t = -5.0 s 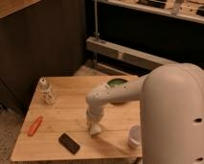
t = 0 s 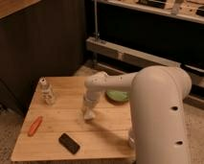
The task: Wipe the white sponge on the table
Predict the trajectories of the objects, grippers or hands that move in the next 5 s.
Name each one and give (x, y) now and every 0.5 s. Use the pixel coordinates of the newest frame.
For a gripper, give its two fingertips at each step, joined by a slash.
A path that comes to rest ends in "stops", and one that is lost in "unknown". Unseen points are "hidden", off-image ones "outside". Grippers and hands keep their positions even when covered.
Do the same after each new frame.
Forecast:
white sponge: (89, 115) (89, 115) (89, 115) (89, 115) (89, 115) (90, 114) (95, 114) (98, 120) (98, 129) (95, 133) (90, 136)
robot gripper: (84, 116)/(91, 112) (85, 116)/(91, 112) (85, 116)/(91, 112) (85, 116)/(91, 112) (85, 116)/(91, 112) (85, 115)/(92, 111) (91, 115)/(98, 112) (93, 121)/(100, 118) (93, 130)/(100, 126) (90, 134)/(97, 130) (85, 136)/(91, 132)

